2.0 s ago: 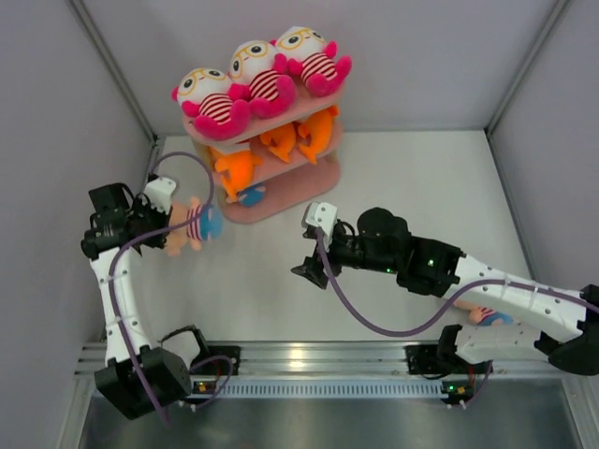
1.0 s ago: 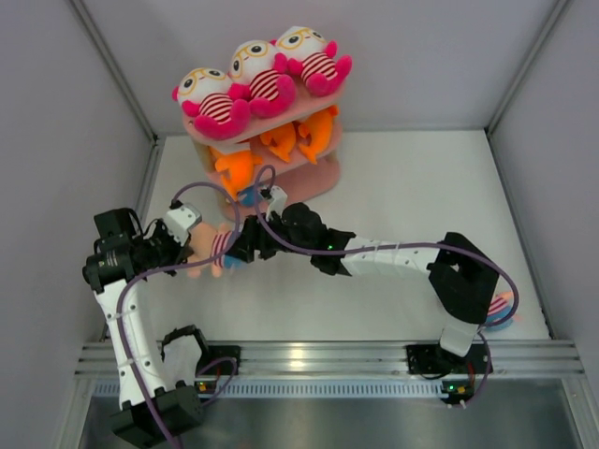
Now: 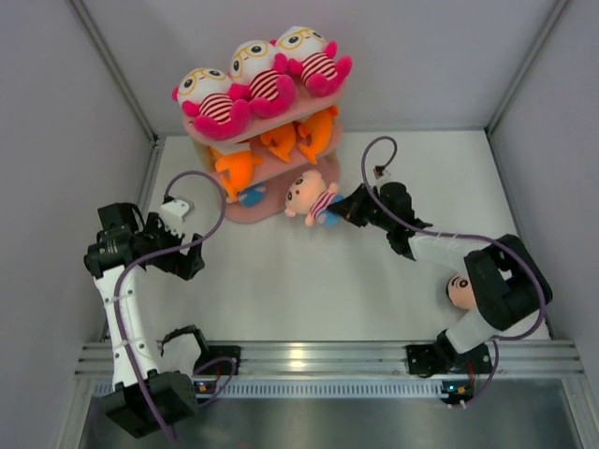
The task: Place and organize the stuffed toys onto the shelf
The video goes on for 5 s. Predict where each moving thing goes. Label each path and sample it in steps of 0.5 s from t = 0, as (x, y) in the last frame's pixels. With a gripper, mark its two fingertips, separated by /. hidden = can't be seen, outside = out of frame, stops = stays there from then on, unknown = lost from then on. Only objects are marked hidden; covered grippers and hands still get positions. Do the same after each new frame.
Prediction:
boy doll with striped shirt and blue shorts: (313, 198) (306, 172) (305, 163) stops
boy doll with striped shirt and blue shorts: (480, 298) (480, 298) (480, 298) (480, 298) (475, 298) (467, 293) (398, 255) (313, 229) (283, 223) (270, 220) (287, 234)
robot's left gripper: (175, 249)/(204, 264) (172, 250)/(200, 263) (172, 249)/(199, 261) (173, 247)/(200, 260) (181, 244)/(207, 260) (180, 244)/(206, 261) (204, 237)/(226, 258) (243, 232)/(256, 262) (255, 218)/(270, 246) (256, 227)/(256, 228) (263, 238)/(264, 239)
robot's right gripper: (329, 208)/(330, 208) (320, 180)/(321, 181) (320, 168)/(327, 178) (361, 176)/(389, 193) (481, 248)/(501, 281) (476, 275)/(479, 282) (406, 242)/(407, 243) (300, 208)/(301, 209) (279, 206)/(280, 207) (267, 209)/(293, 208) (327, 255)/(332, 219)

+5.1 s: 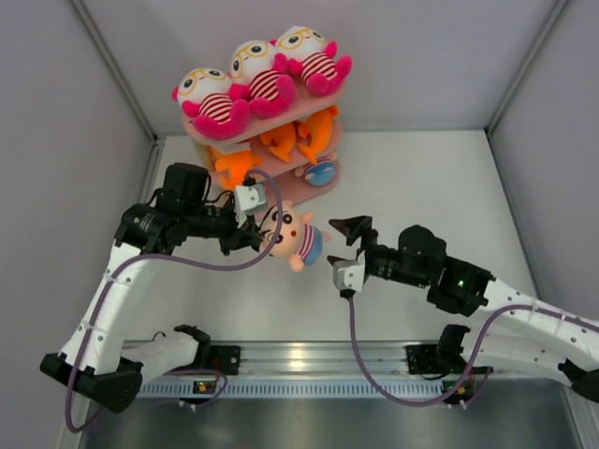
boy doll with striped shirt and blue shorts: (290, 237) (293, 238) (293, 240) (288, 230) (284, 192) (285, 187) (289, 182) (284, 177) stops
robot's left gripper: (265, 238)/(265, 240) (269, 240)/(269, 241) (254, 223)/(265, 256) (175, 228)/(205, 252) (167, 233)/(198, 255) (168, 234)/(199, 256) (170, 234)/(200, 257) stops
robot's right gripper: (327, 256)/(329, 222) (319, 262)/(314, 239) (314, 252)/(314, 251) (304, 235)/(304, 234) (301, 210)/(301, 208) (298, 205)/(299, 204) (301, 199)/(301, 197) (296, 188)/(296, 187) (291, 185)/(293, 180) (292, 199)/(298, 184) (287, 206)/(298, 178)

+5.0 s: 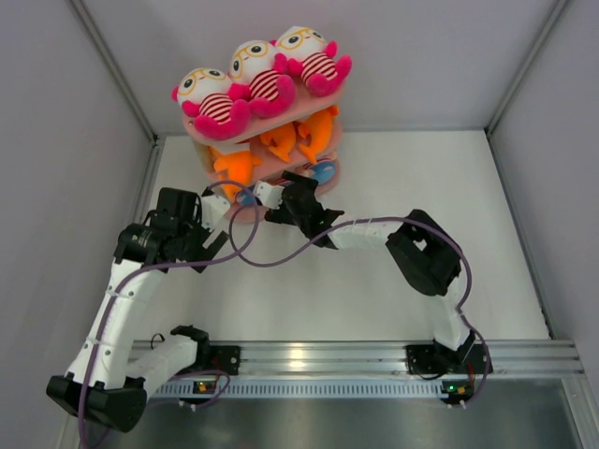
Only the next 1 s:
robot's left gripper: (173, 234)/(203, 257) (175, 245)/(204, 267) (174, 268)/(203, 284)
robot's right gripper: (287, 206)/(298, 178) (297, 221)/(315, 189) (404, 212)/(438, 215)

